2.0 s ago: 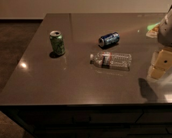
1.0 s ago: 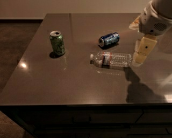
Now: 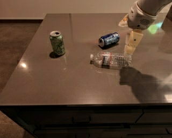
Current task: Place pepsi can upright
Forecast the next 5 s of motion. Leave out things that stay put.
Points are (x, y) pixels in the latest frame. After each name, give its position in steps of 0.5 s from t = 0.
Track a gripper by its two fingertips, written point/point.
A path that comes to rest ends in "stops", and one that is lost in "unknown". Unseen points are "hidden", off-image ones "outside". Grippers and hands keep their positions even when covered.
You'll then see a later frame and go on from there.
robot gripper: (127, 56)/(119, 25) (124, 54)/(116, 25) (121, 53)/(112, 26) (119, 51)/(110, 24) (117, 49)/(108, 22) (117, 48)/(107, 20) (116, 47)/(105, 19) (117, 47)/(103, 22) (117, 48)/(100, 25) (117, 48)/(97, 28) (112, 48)/(98, 33)

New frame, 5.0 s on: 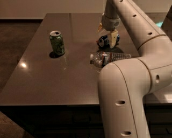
blue Pepsi can: (109, 40) (109, 39) (109, 37) (107, 35) (102, 35) (98, 34) (96, 33) (95, 33) (96, 31) (97, 29) (99, 26)
robot gripper: (112, 48)/(98, 33) (108, 45)/(101, 35) (108, 43)/(101, 33) (105, 40)/(99, 31) (98, 39)/(94, 30) (94, 37)/(92, 28) (91, 34)/(91, 26) (89, 34)/(90, 26) (90, 32)/(91, 24) (92, 29)/(93, 22) (93, 26)/(95, 20)

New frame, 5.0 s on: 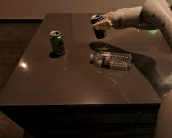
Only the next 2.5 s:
blue Pepsi can: (99, 26) (99, 27) (99, 29) (98, 30) (99, 31) (99, 32)
robot gripper: (93, 26)/(95, 20) (94, 27)/(96, 21) (94, 27)/(96, 21) (93, 28)/(96, 23) (94, 29)/(96, 24) (92, 33)/(105, 22)

